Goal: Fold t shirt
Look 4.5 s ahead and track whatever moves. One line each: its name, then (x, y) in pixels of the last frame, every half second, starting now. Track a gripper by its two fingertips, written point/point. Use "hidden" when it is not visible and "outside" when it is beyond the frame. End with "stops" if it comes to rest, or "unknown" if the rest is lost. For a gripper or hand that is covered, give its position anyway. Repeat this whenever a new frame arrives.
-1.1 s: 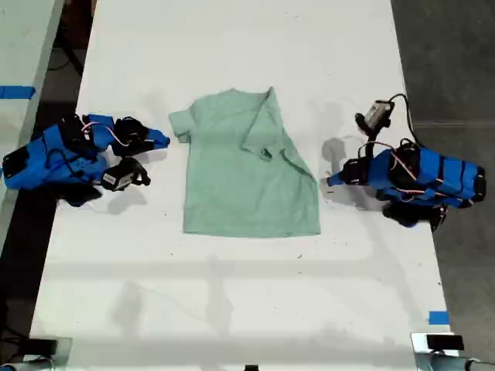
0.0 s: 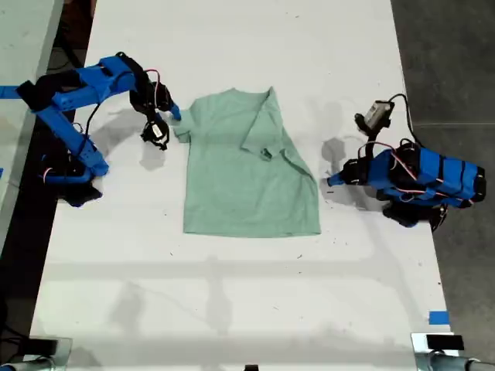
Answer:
light green t-shirt: (244, 169) (244, 168) (242, 168) (234, 169) (234, 169) (231, 168) (233, 170) stops
robot's left gripper: (168, 111)/(179, 109) (163, 129)/(173, 129) (167, 127)/(167, 127) (187, 103)/(187, 103) (171, 108)/(184, 104) (159, 119)/(162, 118) (177, 94)/(177, 94) (218, 136)/(231, 137) (184, 97)/(186, 96) (173, 163)/(173, 163)

